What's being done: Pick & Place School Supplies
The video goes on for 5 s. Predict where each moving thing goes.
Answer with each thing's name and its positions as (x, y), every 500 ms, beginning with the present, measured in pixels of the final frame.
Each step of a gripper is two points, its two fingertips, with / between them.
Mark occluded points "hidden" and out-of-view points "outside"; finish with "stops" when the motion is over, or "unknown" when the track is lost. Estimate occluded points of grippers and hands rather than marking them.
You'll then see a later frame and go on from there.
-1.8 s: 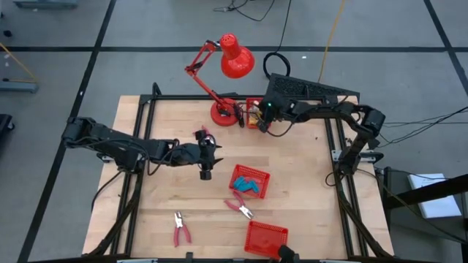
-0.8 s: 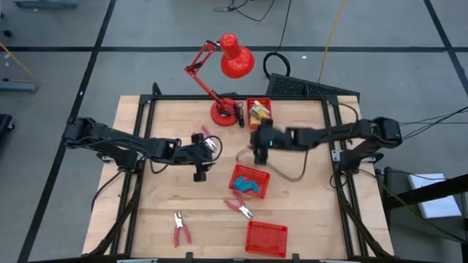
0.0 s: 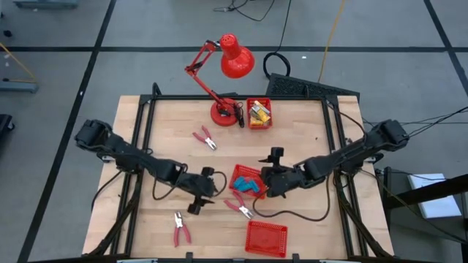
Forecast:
pink-handled pliers: (240, 206) (240, 206) (240, 206) (239, 206) (235, 206) (232, 208) (238, 215) (259, 234) (269, 243) (270, 235) (268, 234)
robot's left gripper: (218, 192)/(215, 202) (227, 199)/(223, 209) (234, 199)/(230, 209) (233, 204)/(230, 213) (231, 207)/(230, 209) (226, 210)/(225, 212) (232, 218)/(231, 220) (251, 235)/(249, 237) (260, 246)/(259, 248) (263, 237)/(261, 239) (262, 231)/(259, 236)
robot's right gripper: (257, 173)/(259, 162) (261, 178)/(263, 166) (264, 182)/(265, 172) (264, 182)/(265, 173) (264, 182)/(265, 174) (264, 183)/(265, 174) (264, 180)/(265, 171) (266, 172)/(268, 164) (268, 165)/(271, 157) stops

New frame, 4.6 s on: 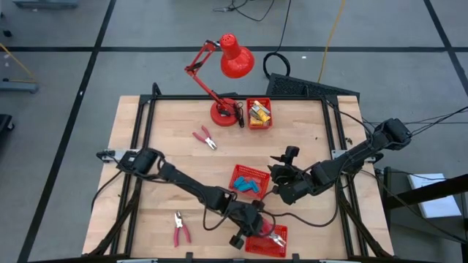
pink-handled pliers: (205, 138) (205, 138) (205, 138) (205, 138) (205, 138) (205, 138) (206, 137) (208, 140) (210, 156) (219, 187) (241, 214)
robot's left gripper: (262, 234)/(261, 236) (261, 232)/(259, 237) (258, 214)/(255, 219) (216, 170)/(215, 176) (199, 139)/(202, 150) (200, 132)/(201, 144) (197, 136)/(198, 144) (201, 146)/(201, 148) (206, 157)/(206, 158) (215, 191)/(215, 193) (235, 218)/(234, 220)
robot's right gripper: (268, 165)/(271, 157) (268, 165)/(271, 157) (268, 165)/(270, 157) (267, 172)/(269, 164) (265, 176)/(267, 166) (265, 174)/(266, 163) (265, 174)/(267, 163) (265, 174)/(267, 163) (264, 168)/(266, 157) (264, 152)/(267, 142) (265, 145)/(268, 136)

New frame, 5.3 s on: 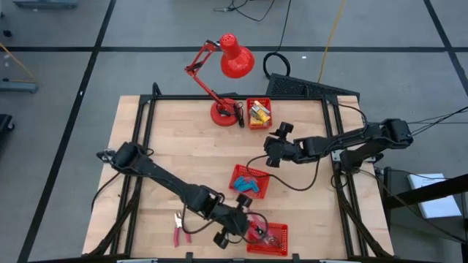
pink-handled pliers: (255, 228) (265, 242) (266, 244) stops
robot's left gripper: (248, 227)/(246, 229) (256, 242)/(255, 244) (260, 242)/(259, 244) (264, 237)/(256, 246) (254, 203)/(248, 216) (205, 173)/(204, 187) (178, 199)/(175, 211) (173, 208)/(166, 219) (180, 212)/(171, 220) (183, 214)/(173, 220) (184, 220)/(178, 224)
robot's right gripper: (265, 143)/(269, 133) (265, 142)/(269, 133) (266, 142)/(270, 133) (266, 142)/(270, 133) (265, 144)/(269, 135) (253, 179)/(254, 168) (265, 206)/(266, 193) (267, 202)/(268, 189) stops

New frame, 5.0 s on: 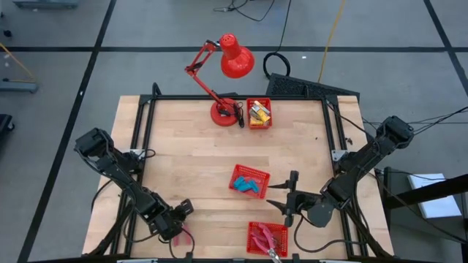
pink-handled pliers: (181, 229) (188, 227) (204, 224) (227, 225) (251, 229) (252, 215) (253, 200) (254, 192) (258, 192) (258, 192) (261, 201)
robot's left gripper: (184, 220)/(178, 224) (188, 220)/(185, 222) (203, 218)/(201, 221) (226, 219)/(224, 222) (247, 229)/(244, 232) (248, 203)/(246, 205) (249, 190)/(247, 192) (251, 185)/(250, 188) (252, 189)/(252, 189) (247, 189)/(246, 189) (228, 177)/(227, 178)
robot's right gripper: (266, 199)/(268, 187) (266, 199)/(268, 187) (266, 199)/(268, 187) (266, 198)/(267, 186) (264, 195)/(266, 183) (264, 206)/(263, 194) (262, 195)/(263, 184) (259, 196)/(260, 185) (259, 189)/(259, 187) (257, 189)/(257, 187) (261, 196)/(261, 195)

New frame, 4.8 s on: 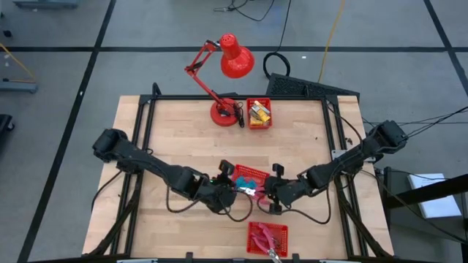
pink-handled pliers: (257, 194) (265, 213) (269, 227) (271, 237) (272, 237) (272, 237) (272, 229) stops
robot's left gripper: (237, 183)/(237, 184) (218, 178)/(218, 179) (215, 179)/(214, 180) (216, 179)/(216, 180) (217, 179)/(216, 180) (217, 179)/(216, 180) (216, 183)/(216, 184) (191, 179)/(191, 180) (180, 165)/(180, 166) (177, 176)/(176, 177) (172, 181)/(172, 182)
robot's right gripper: (258, 191)/(259, 190) (267, 208)/(267, 207) (276, 226)/(276, 224) (274, 235)/(274, 233) (274, 234)/(273, 228) (275, 236)/(273, 225) (275, 218)/(274, 207) (285, 201)/(283, 191) (299, 184)/(297, 175) (305, 195)/(300, 186) (308, 200)/(302, 192)

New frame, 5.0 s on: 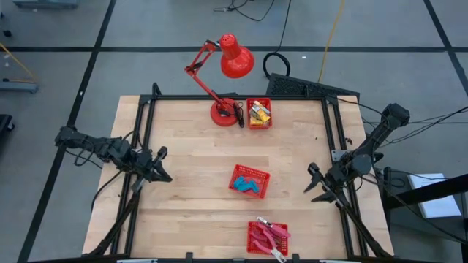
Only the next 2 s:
robot's left gripper: (172, 181)/(172, 182) (178, 173)/(178, 174) (181, 156)/(181, 157) (177, 155)/(176, 156) (175, 150)/(174, 151)
robot's right gripper: (308, 200)/(302, 192) (312, 205)/(305, 197) (292, 174)/(289, 165) (299, 167)/(298, 158) (298, 166)/(296, 157)

